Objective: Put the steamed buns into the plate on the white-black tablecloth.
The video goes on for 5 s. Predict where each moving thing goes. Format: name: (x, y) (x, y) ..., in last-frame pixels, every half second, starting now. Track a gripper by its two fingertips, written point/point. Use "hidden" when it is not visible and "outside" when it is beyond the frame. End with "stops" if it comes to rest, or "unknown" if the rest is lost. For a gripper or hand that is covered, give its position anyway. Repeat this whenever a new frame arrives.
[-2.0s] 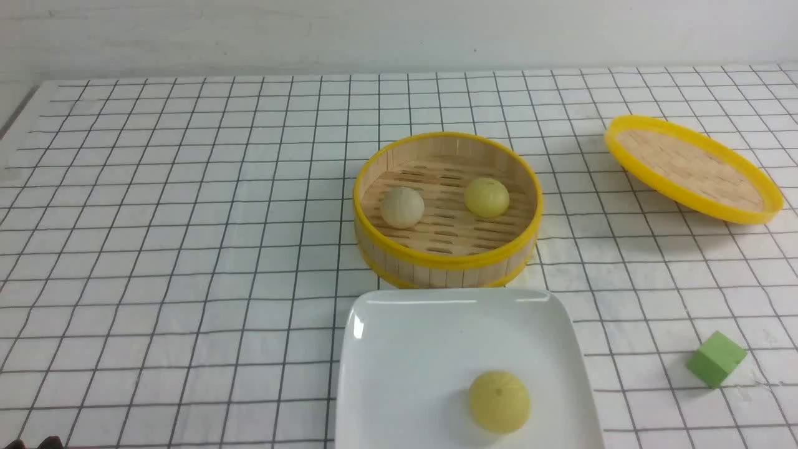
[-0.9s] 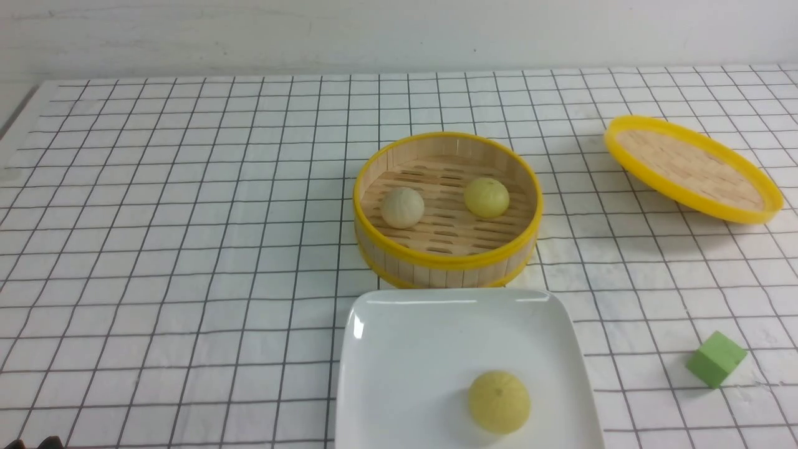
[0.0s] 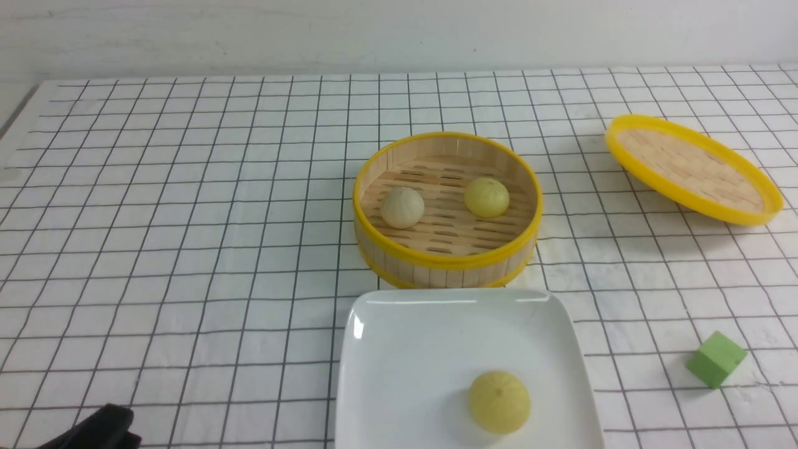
yellow steamed bun: (486, 197) (486, 197) (486, 197) (486, 197) (491, 192) (504, 196) (528, 278) (526, 345) stops
robot's left gripper: (126, 442)/(120, 419) (109, 361)/(109, 361) (200, 426)/(201, 426) (206, 412)/(208, 411) (204, 413)/(209, 411) (194, 419)/(200, 417) (192, 420)/(200, 417) (190, 408)/(200, 405) (200, 323)/(208, 321) (353, 178)/(361, 178) (384, 197)/(415, 203)
robot's right gripper: outside outside (716, 376)/(724, 376) (526, 229)/(554, 221) (476, 186)/(501, 172) (508, 133)/(510, 132) (525, 284)/(528, 282) (514, 322)/(549, 311) outside outside outside

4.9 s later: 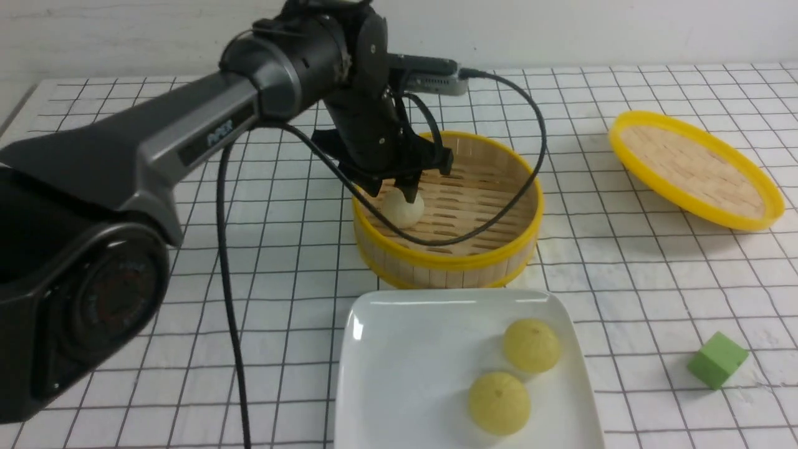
white steamed bun: (401, 207) (392, 175) (373, 118) (425, 342) (423, 349) (422, 356) stops
robot's left gripper: (380, 188)/(412, 194) (400, 168)/(403, 169) (357, 135)/(361, 136) (409, 330)/(439, 334) (402, 329)/(448, 335) (404, 330)/(447, 336) (408, 333)/(440, 338) (421, 317)/(421, 317) (310, 170)/(311, 170) (44, 300)/(44, 300) (214, 323)/(214, 323)
robot's right gripper: outside outside (797, 382)/outside outside outside outside outside outside outside outside outside

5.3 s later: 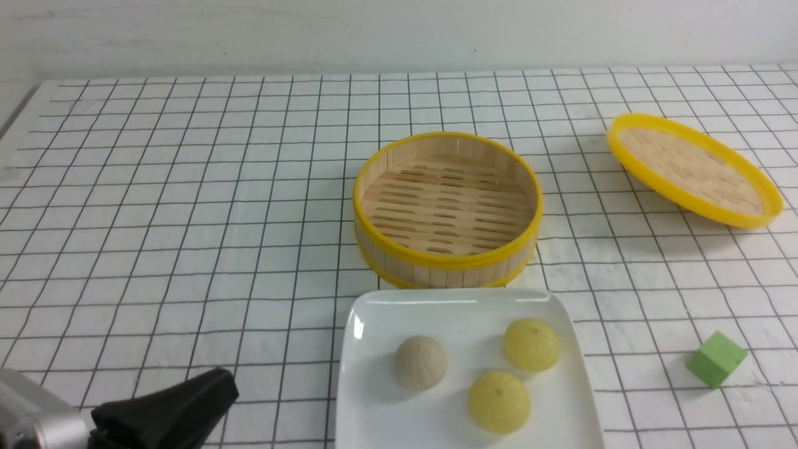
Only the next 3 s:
robot's left gripper: (227, 383)/(228, 383) (112, 380)/(114, 380) outside outside stops

